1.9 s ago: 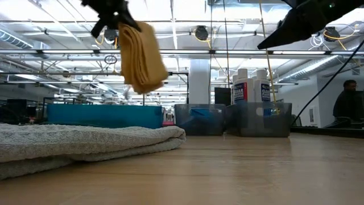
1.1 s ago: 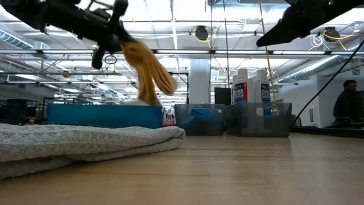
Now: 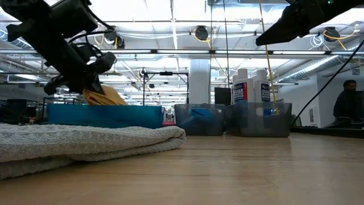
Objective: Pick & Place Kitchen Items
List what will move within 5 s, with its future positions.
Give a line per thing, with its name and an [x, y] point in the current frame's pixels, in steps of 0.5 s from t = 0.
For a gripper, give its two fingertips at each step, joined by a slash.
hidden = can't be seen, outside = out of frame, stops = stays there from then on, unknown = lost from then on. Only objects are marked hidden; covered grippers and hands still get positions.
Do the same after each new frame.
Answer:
dark teal napkin with tag: hidden hidden hidden hidden hidden [110, 130] [174, 131] [189, 132] [208, 132] [231, 133] [254, 134]
grey waffle towel: [82, 147] [82, 147] [82, 147] [85, 147] [88, 147] [94, 147] [108, 146] stops
robot's left gripper: [104, 99]/[105, 99] [91, 114]/[104, 111] [87, 97]/[104, 89] [121, 71]/[126, 49] [94, 134]/[99, 118] [131, 132]/[137, 112] [191, 143]/[198, 126] [204, 83]/[205, 73] [168, 70]/[166, 58] [158, 83]/[161, 73] [166, 73]/[172, 60]
robot's right gripper: [261, 38]/[261, 40] [261, 38]/[261, 41] [262, 39]/[261, 42] [262, 39]/[261, 42] [262, 38]/[261, 41] [261, 38]/[261, 41] [260, 32]/[259, 37] [258, 40]/[256, 51] [236, 83]/[234, 90] [243, 122]/[237, 125] [305, 100]/[298, 103]

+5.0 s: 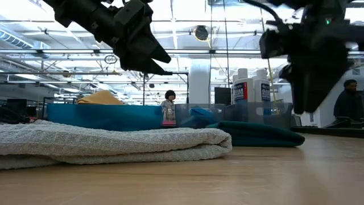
dark teal napkin with tag: [254, 134] [251, 134] [248, 134] [249, 129] [255, 118] [268, 90] [264, 105] [263, 110] [264, 111] [262, 102] [247, 59]
robot's left gripper: [166, 73]/[172, 60] [166, 72]/[173, 59] [167, 71]/[173, 58] [167, 70]/[175, 56] [172, 62]/[181, 44] [187, 45]/[192, 20] [214, 56]/[216, 32] [215, 67]/[218, 46] [215, 68]/[218, 46] [215, 67]/[218, 45] [217, 58]/[222, 34]
robot's right gripper: [305, 100]/[298, 103] [293, 120]/[299, 127] [274, 126]/[280, 134] [271, 131]/[271, 132] [267, 93]/[267, 93] [262, 50]/[262, 50] [254, 37]/[254, 37] [264, 40]/[261, 43] [275, 90]/[263, 90] [280, 95]/[279, 95] [265, 50]/[265, 50]

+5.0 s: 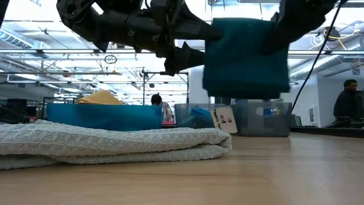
dark teal napkin with tag: [247, 59] [247, 61] [237, 50] [232, 53] [219, 54] [169, 61] [123, 94] [113, 101] [115, 102] stops
robot's left gripper: [217, 58]/[222, 34] [226, 43]/[232, 19] [230, 31]/[237, 6] [230, 25]/[235, 10] [221, 36]/[221, 35] [172, 36]/[172, 35] [124, 82]/[124, 82] [106, 116]/[108, 116] [111, 101]/[119, 99] [135, 63]/[136, 49] [134, 54]/[108, 12]
robot's right gripper: [265, 50]/[265, 50] [263, 53]/[263, 53] [257, 45]/[257, 45] [251, 42]/[251, 42] [255, 30]/[252, 33] [285, 25]/[280, 33] [273, 31]/[270, 36] [266, 40]/[264, 42] [266, 40]/[264, 43] [267, 39]/[265, 42] [259, 29]/[258, 34]

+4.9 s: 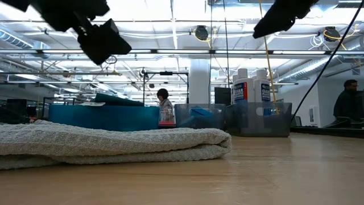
grey waffle towel: [111, 146] [130, 145] [161, 142] [200, 137] [208, 136] [195, 136] [247, 122] [247, 105] [247, 87] [244, 78] [240, 74]
robot's left gripper: [133, 48]/[113, 12] [109, 149]/[108, 149] [205, 152]/[205, 151] [230, 91]/[234, 86] [215, 97]/[219, 90] [216, 95]/[220, 89] [221, 82]/[227, 74] [249, 11]/outside [246, 13]/outside [240, 24]/[241, 6] [245, 32]/[244, 15]
robot's right gripper: [260, 31]/[259, 36] [257, 31]/[255, 37] [271, 27]/[265, 39] [277, 77]/[276, 88] [261, 115]/[264, 123] [256, 131]/[258, 137] [278, 93]/[278, 93] [287, 47]/[287, 47] [269, 29]/[269, 29] [265, 26]/[265, 26] [257, 19]/[257, 19]

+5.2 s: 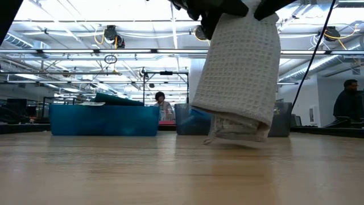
grey waffle towel: [238, 73] [233, 71] [201, 75] [165, 83] [130, 91] [117, 95] [110, 97] [106, 99] stops
robot's left gripper: [246, 30]/[245, 13] [248, 19]/[246, 8] [213, 36]/[214, 35] [145, 35]/[146, 34] [123, 67]/[124, 66] [101, 88]/[102, 87] [83, 100]/[94, 99] [73, 96]/[88, 95] [92, 62]/[102, 59] [95, 63]/[102, 60] [95, 57]/[93, 49]
robot's right gripper: [257, 19]/[257, 19] [258, 20]/[258, 20] [268, 24]/[265, 24] [277, 21]/[275, 23] [273, 29]/[271, 30] [272, 28]/[270, 29] [268, 22]/[266, 24] [268, 21]/[266, 23] [270, 9]/[267, 12] [291, 3]/[288, 7] [305, 16]/[301, 21]

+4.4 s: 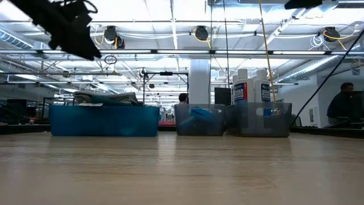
robot's left gripper: [95, 57]/[102, 55] [96, 59]/[96, 51] [91, 55]/[86, 45] [90, 50]/[82, 39] stops
robot's right gripper: [290, 3]/[287, 6] [303, 10]/[299, 15] [309, 18]/[303, 24] [312, 28]/[304, 34] [318, 27]/[309, 33] [318, 40]/[309, 45] stops

